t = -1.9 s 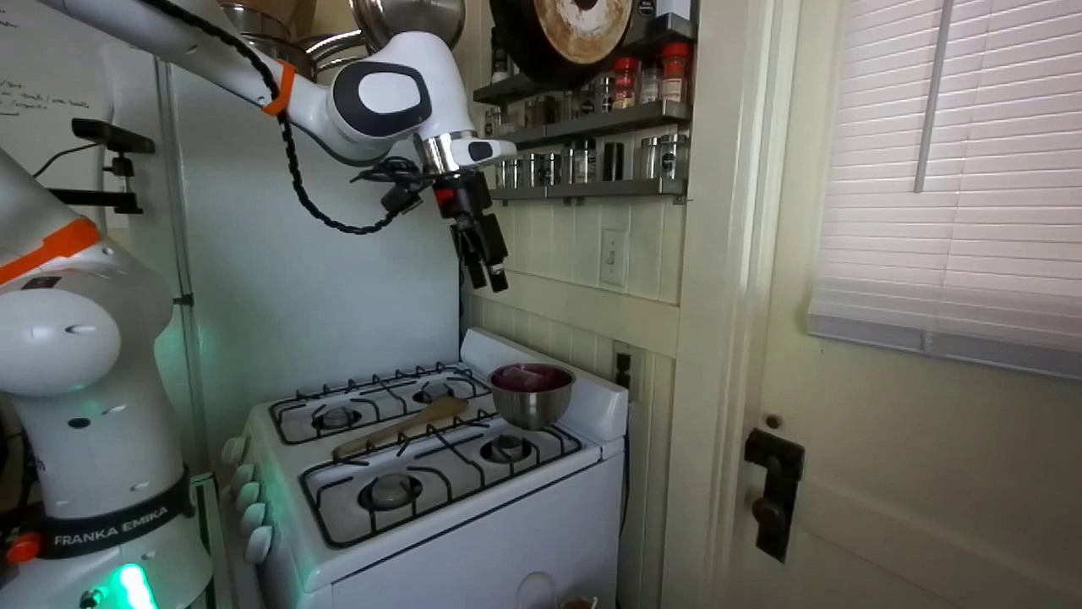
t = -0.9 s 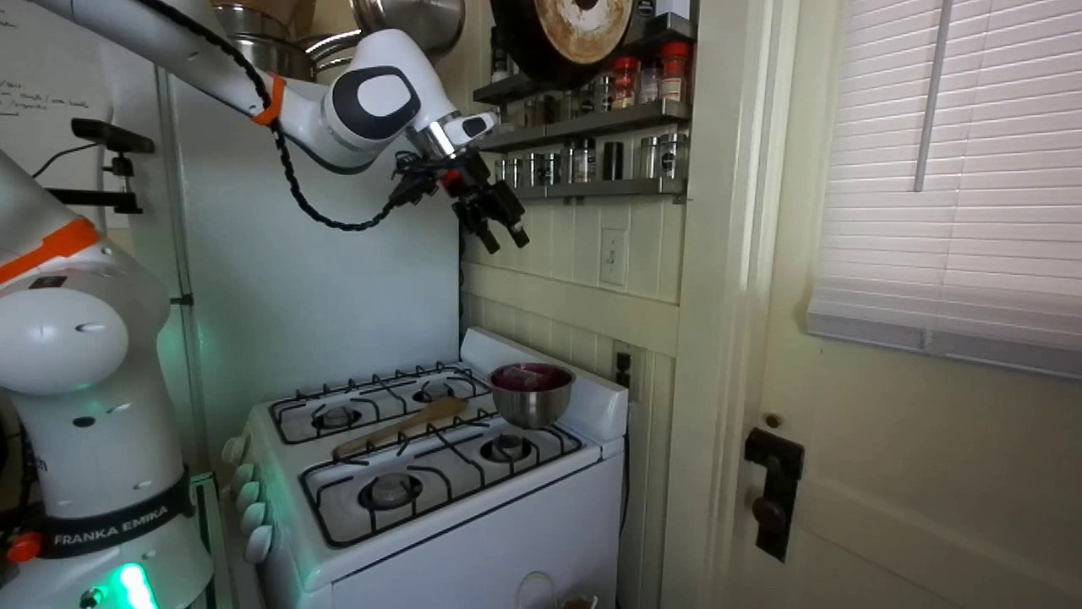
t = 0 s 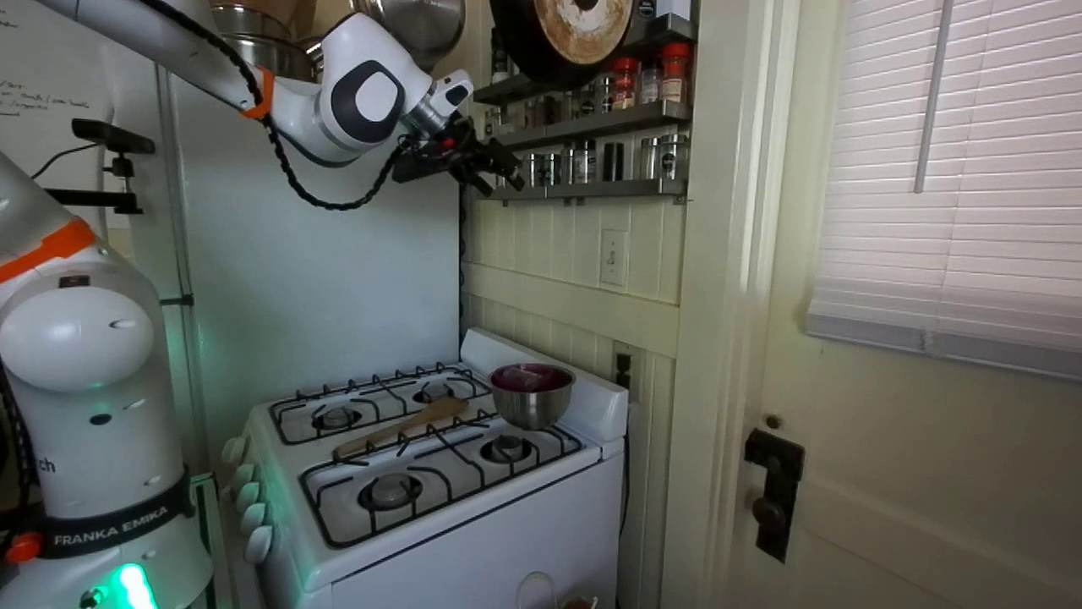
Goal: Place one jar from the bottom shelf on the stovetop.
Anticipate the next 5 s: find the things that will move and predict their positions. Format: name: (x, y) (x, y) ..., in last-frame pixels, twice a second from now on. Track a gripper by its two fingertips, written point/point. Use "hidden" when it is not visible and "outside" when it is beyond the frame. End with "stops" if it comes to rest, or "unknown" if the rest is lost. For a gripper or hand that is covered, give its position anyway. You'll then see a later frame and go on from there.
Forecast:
gripper: (521, 187)/(491, 194) (554, 141)/(529, 159) (558, 142)/(534, 160) (557, 136)/(531, 152) (562, 149)/(534, 159) (574, 140)/(546, 153) (580, 149)/(552, 161) (588, 152)/(559, 163) (593, 153)/(564, 164) (595, 161)/(567, 170) (595, 166)/(568, 175)

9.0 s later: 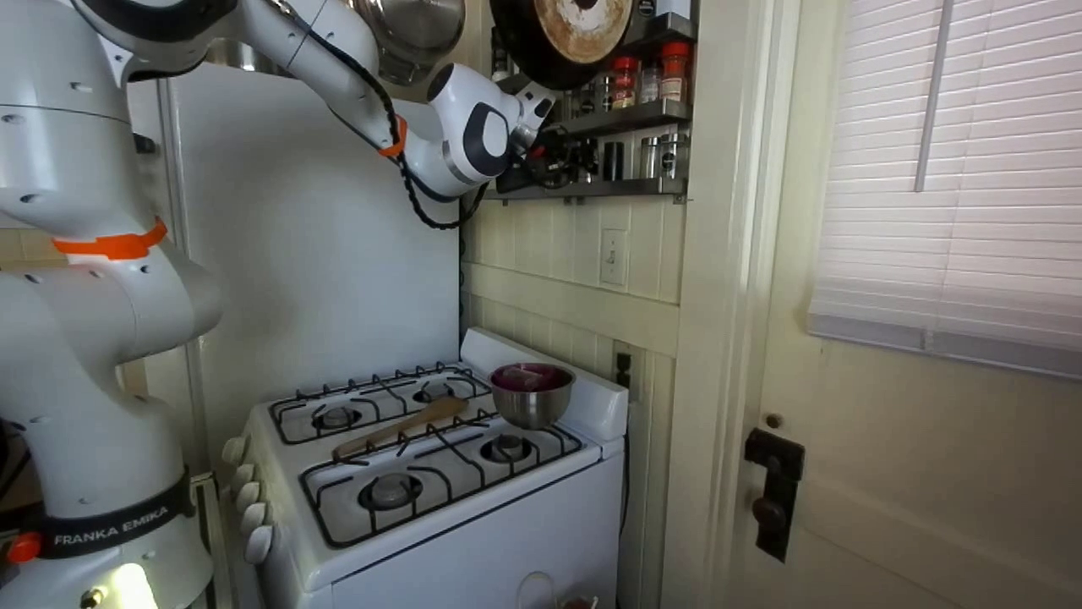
glass spice jar with silver lid: (585, 164) (581, 165) (578, 165) (574, 166) (568, 164) (560, 165) (546, 174) (538, 195) (532, 218) (527, 238) (523, 256)
gripper: (594, 173)/(578, 178) (588, 173)/(572, 178) (578, 173)/(562, 179) (572, 174)/(557, 181) (570, 172)/(555, 181) (563, 169)/(549, 180) (550, 170)/(538, 182) (540, 194)/(528, 205) (534, 225)/(521, 234) (533, 229)/(520, 238) (535, 238)/(523, 246)

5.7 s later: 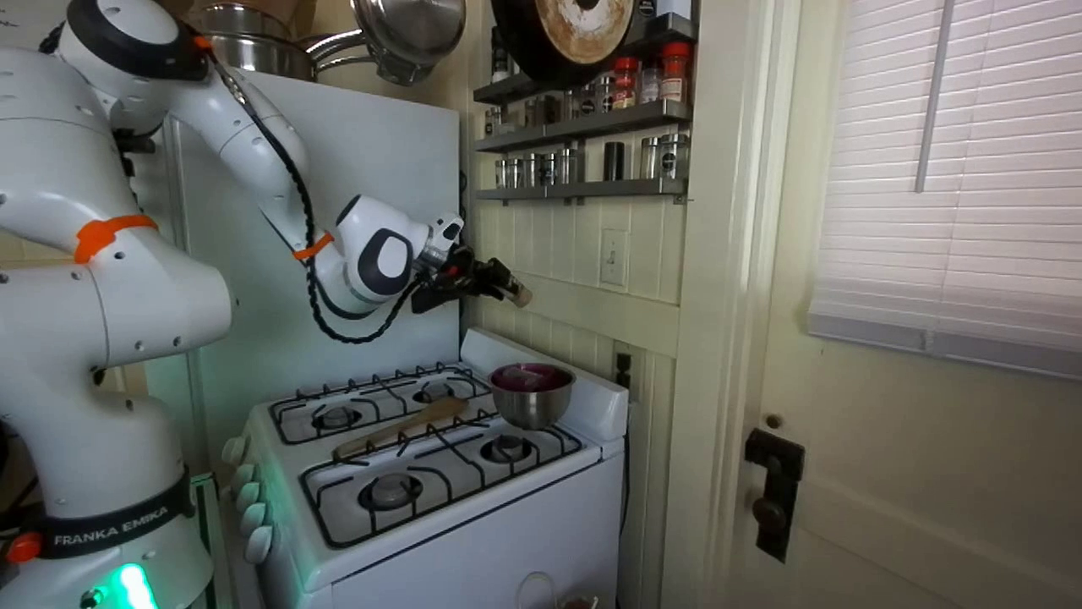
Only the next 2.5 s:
glass spice jar with silver lid: (512, 289) (500, 318) (497, 348) (486, 372) (478, 389) (485, 387)
gripper: (515, 293)/(502, 299) (506, 325)/(493, 328) (501, 356)/(487, 356) (489, 381)/(475, 379) (476, 398)/(462, 394) (490, 393)/(475, 390)

